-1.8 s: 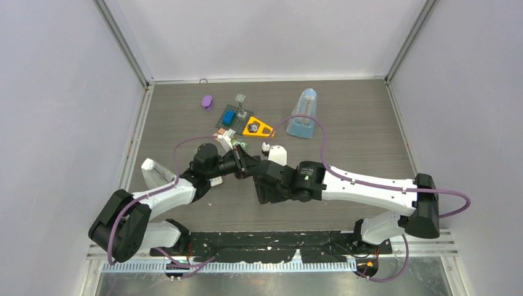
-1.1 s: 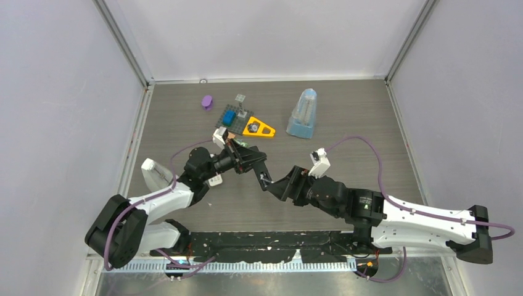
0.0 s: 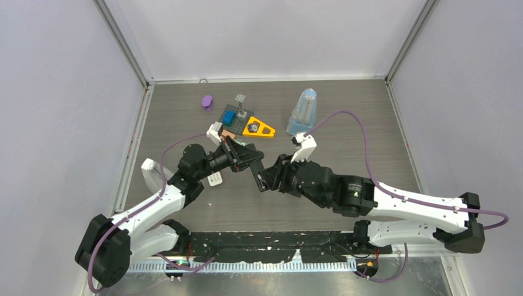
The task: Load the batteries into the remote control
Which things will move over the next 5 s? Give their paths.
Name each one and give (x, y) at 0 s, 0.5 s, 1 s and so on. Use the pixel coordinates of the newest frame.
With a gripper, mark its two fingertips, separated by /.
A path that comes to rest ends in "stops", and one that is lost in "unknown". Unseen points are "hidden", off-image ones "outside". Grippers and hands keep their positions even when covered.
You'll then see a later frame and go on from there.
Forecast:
black remote control: (257, 168) (257, 168) (257, 168) (257, 168) (256, 166) (254, 162) (253, 163) (250, 168) (248, 173) (245, 178) (241, 182)
left gripper: (263, 154)/(261, 159) (263, 154)/(261, 159) (263, 154)/(261, 159) (263, 153)/(261, 159) (261, 151)/(260, 157) (259, 147)/(257, 153) (257, 147)/(255, 154) (254, 155)/(251, 160) (251, 163)/(246, 166) (248, 170)/(242, 172) (244, 175)/(236, 176)
right gripper: (260, 176)/(264, 183) (261, 178)/(265, 185) (262, 179)/(266, 186) (264, 180)/(268, 187) (266, 178)/(270, 185) (264, 175)/(266, 179) (261, 174)/(263, 178) (261, 182)/(264, 186) (262, 189)/(265, 193) (263, 196)/(266, 200) (262, 202)/(265, 206)

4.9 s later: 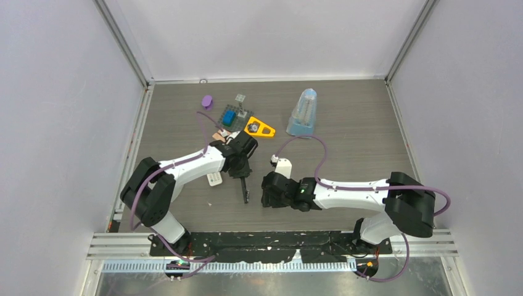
black remote control: (244, 182) (235, 181) (226, 179) (222, 178) (229, 179) (236, 180) (249, 177) (255, 175) stops
left gripper: (246, 176)/(239, 177) (237, 173)/(230, 175) (229, 171)/(221, 172) (224, 169)/(217, 171) (231, 168)/(224, 172) (238, 168)/(232, 172) (251, 163)/(248, 170) (256, 159)/(254, 167) stops
right gripper: (263, 202)/(266, 206) (257, 201)/(261, 205) (251, 201)/(255, 203) (247, 200)/(252, 202) (251, 199)/(256, 201) (256, 198)/(260, 200) (257, 191)/(261, 194) (259, 191)/(263, 194) (259, 189)/(264, 192) (259, 187)/(264, 190) (263, 184)/(268, 187)

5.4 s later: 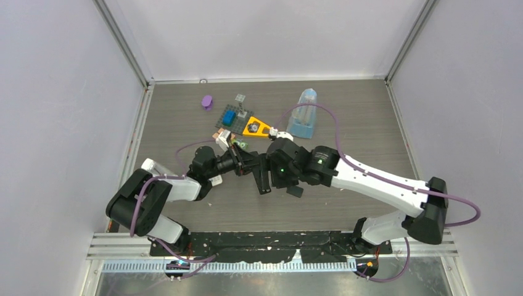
black remote control: (261, 173) (257, 168) (254, 163) (253, 164) (253, 164) (252, 164) (252, 167) (252, 171) stops
left gripper: (260, 158)/(258, 165) (262, 154)/(261, 160) (259, 149)/(257, 155) (258, 150)/(257, 155) (258, 150)/(256, 155) (257, 149)/(255, 155) (258, 152)/(257, 158) stops
right gripper: (272, 183)/(277, 186) (267, 180)/(271, 186) (266, 170)/(268, 175) (262, 170)/(266, 175) (261, 171)/(264, 176) (259, 172)/(262, 177) (257, 175)/(261, 180) (255, 175)/(260, 182) stops

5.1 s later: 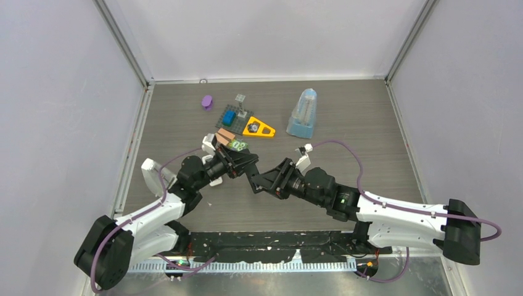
black remote control: (251, 172) (247, 173) (243, 174) (239, 173) stops
black battery cover: hidden hidden hidden (295, 191) (295, 191) (290, 187) (276, 185) (258, 182) hidden hidden hidden
left gripper: (257, 156)/(256, 162) (254, 157)/(251, 163) (250, 157)/(246, 163) (246, 158)/(242, 163) stops
right gripper: (253, 178)/(257, 186) (267, 187)/(274, 189) (282, 196)/(290, 193) (289, 200)/(301, 195) (292, 197)/(300, 195) (289, 191)/(295, 192) (273, 184)/(278, 191) (254, 179)/(260, 190) (247, 178)/(252, 188) (246, 180)/(251, 190) (244, 181)/(248, 191)

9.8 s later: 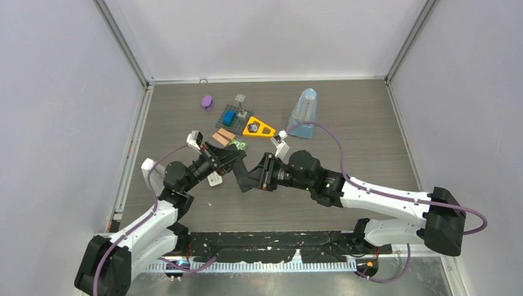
black remote control: (239, 170) (239, 173) (242, 181) (241, 181) (242, 182) (242, 176) (238, 171) (234, 166) (234, 166) (228, 166) (226, 164)
black battery cover: (244, 183) (243, 186) (244, 194) (243, 195) (243, 196) (246, 193) hidden hidden hidden hidden hidden
left gripper: (245, 152)/(243, 159) (246, 156)/(243, 162) (252, 163)/(248, 168) (253, 163)/(248, 168) (253, 164)/(249, 169) (236, 159)/(232, 168) (213, 167)/(209, 179) (190, 175)/(186, 191) (191, 176)/(187, 193) (194, 181)/(188, 196) (199, 184)/(192, 198)
right gripper: (244, 177)/(248, 185) (243, 180)/(247, 189) (244, 175)/(248, 180) (243, 178)/(246, 182) (240, 180)/(243, 185) (240, 177)/(244, 183) (233, 177)/(240, 180) (225, 177)/(235, 177) (225, 181)/(236, 179) (226, 185)/(241, 184) (228, 181)/(246, 182)

